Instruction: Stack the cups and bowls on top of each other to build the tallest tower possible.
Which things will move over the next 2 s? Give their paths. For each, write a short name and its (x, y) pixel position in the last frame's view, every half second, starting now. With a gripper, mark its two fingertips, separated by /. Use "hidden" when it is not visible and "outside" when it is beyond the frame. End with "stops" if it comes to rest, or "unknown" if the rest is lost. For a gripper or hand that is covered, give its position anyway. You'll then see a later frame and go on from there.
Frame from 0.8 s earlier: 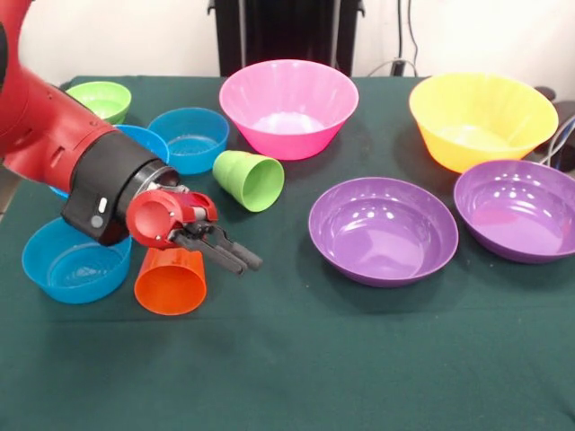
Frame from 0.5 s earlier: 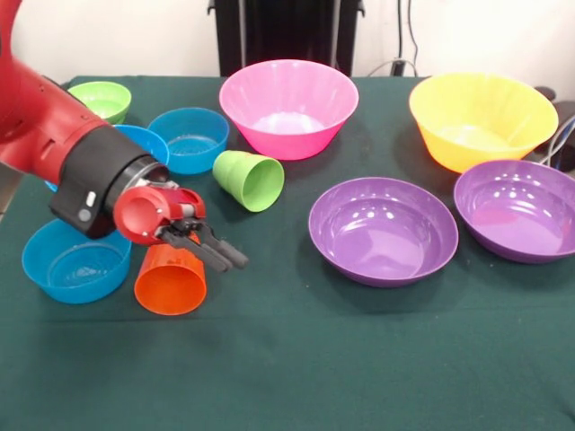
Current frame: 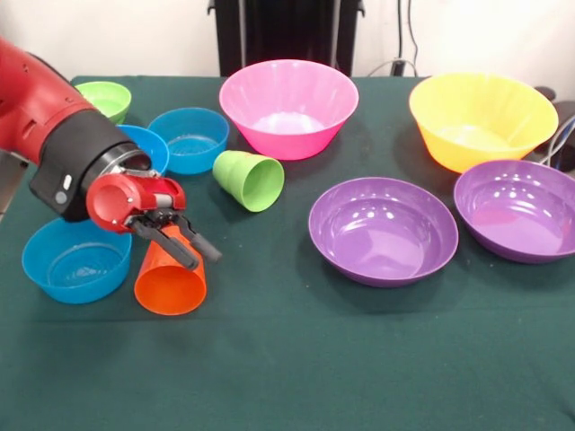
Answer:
gripper: (216, 254)/(199, 257) (202, 251)/(183, 250) (238, 238)/(224, 232) (308, 238)/(301, 231) (328, 246)/(324, 240)

